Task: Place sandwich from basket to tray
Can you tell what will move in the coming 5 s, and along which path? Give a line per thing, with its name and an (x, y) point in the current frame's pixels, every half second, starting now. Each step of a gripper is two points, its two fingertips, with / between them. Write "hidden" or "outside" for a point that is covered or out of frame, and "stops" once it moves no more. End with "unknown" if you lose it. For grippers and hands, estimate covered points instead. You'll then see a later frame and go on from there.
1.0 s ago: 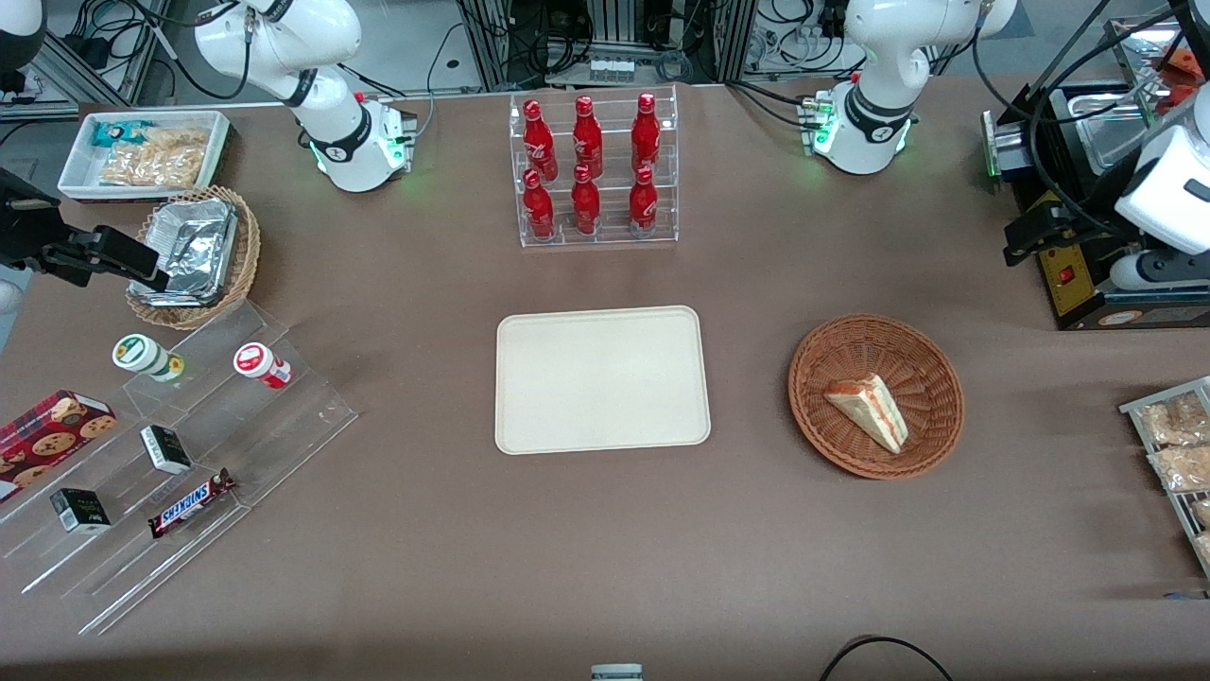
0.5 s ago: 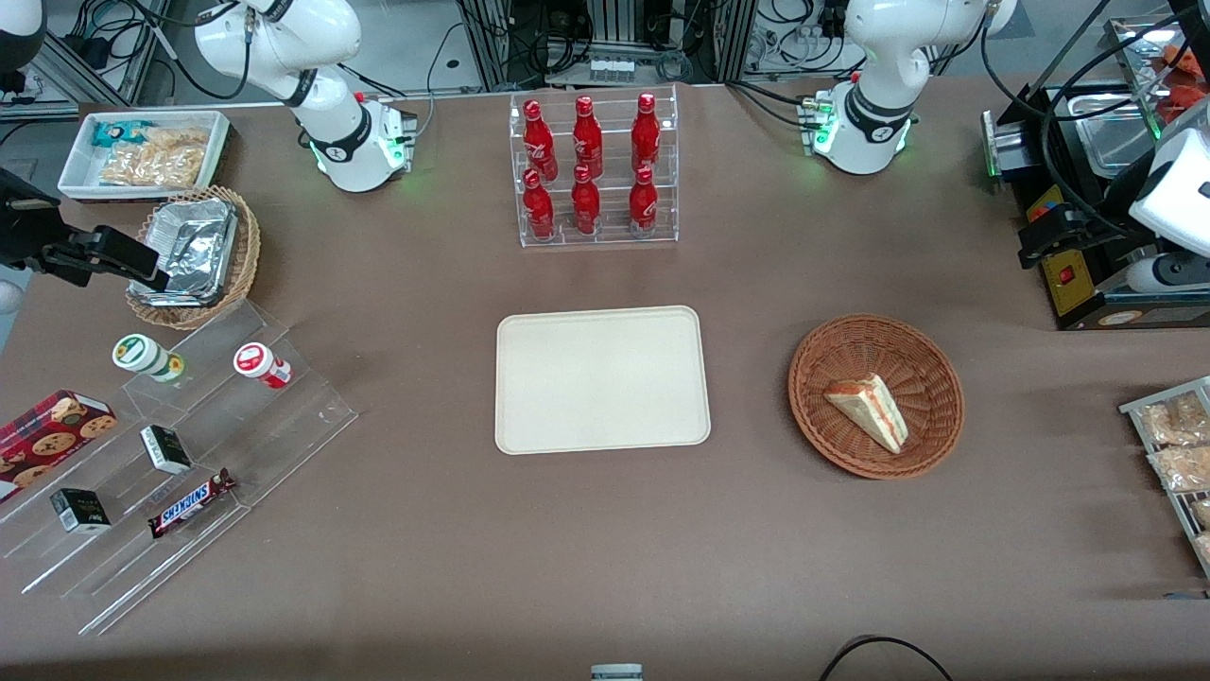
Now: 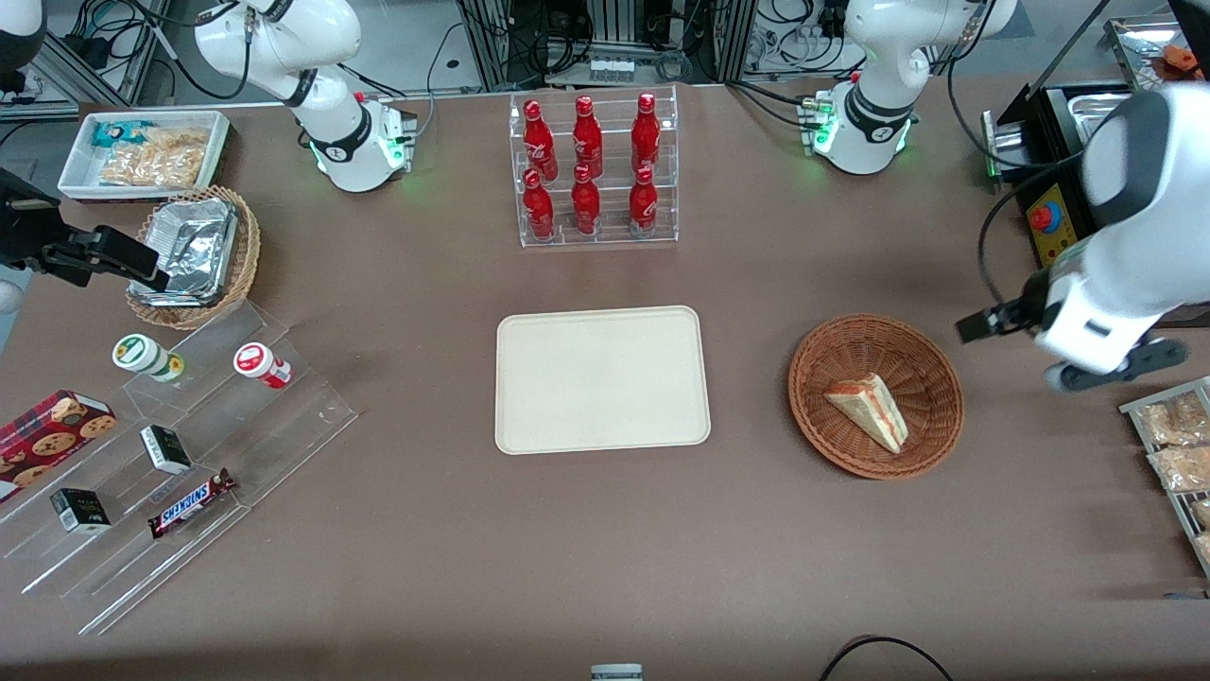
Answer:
triangular sandwich: (868, 411) (868, 411) (868, 411) (870, 410) (880, 407) (797, 394) (680, 380) (608, 380) (599, 375) stops
gripper: (962, 338)/(1026, 319) (876, 393)/(917, 361) (845, 401)/(880, 369) (845, 408)/(873, 380) (868, 405)/(877, 397) (814, 360)/(823, 354) (649, 347)/(657, 345) (602, 355)/(610, 355) (585, 347)/(607, 346) (597, 344)/(651, 337) (708, 319)/(769, 296)

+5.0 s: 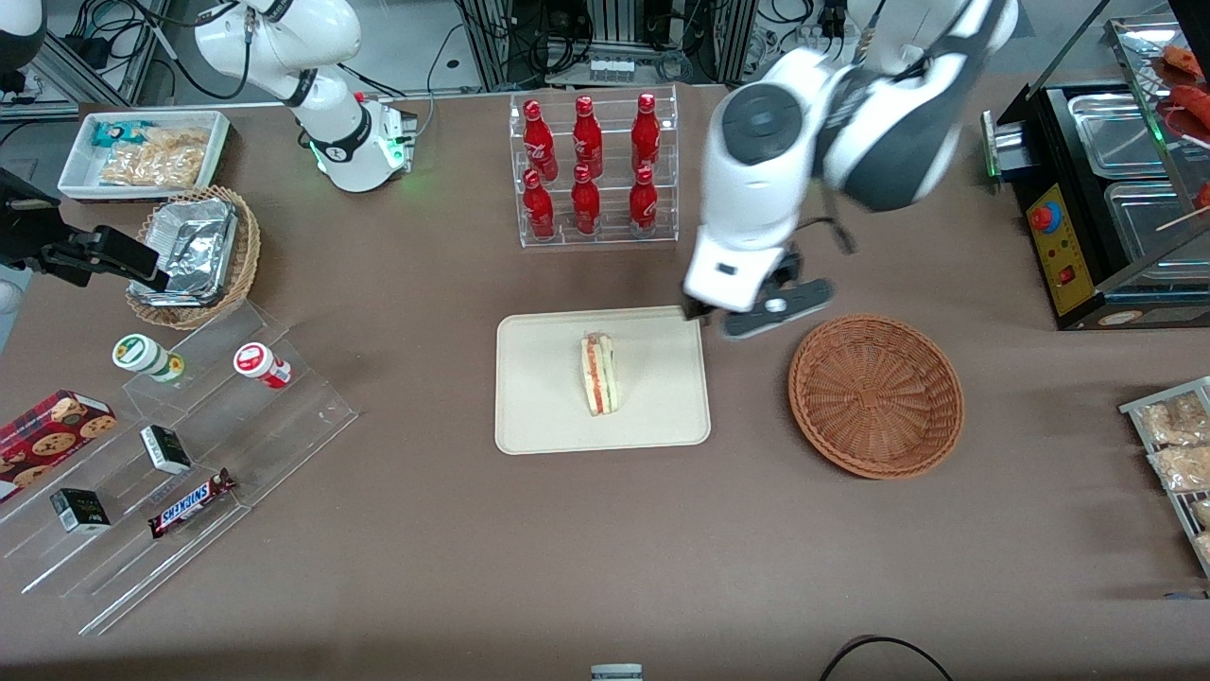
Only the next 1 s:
gripper: (702, 320)/(762, 297) (862, 280)/(928, 252) (978, 222)/(1055, 209)

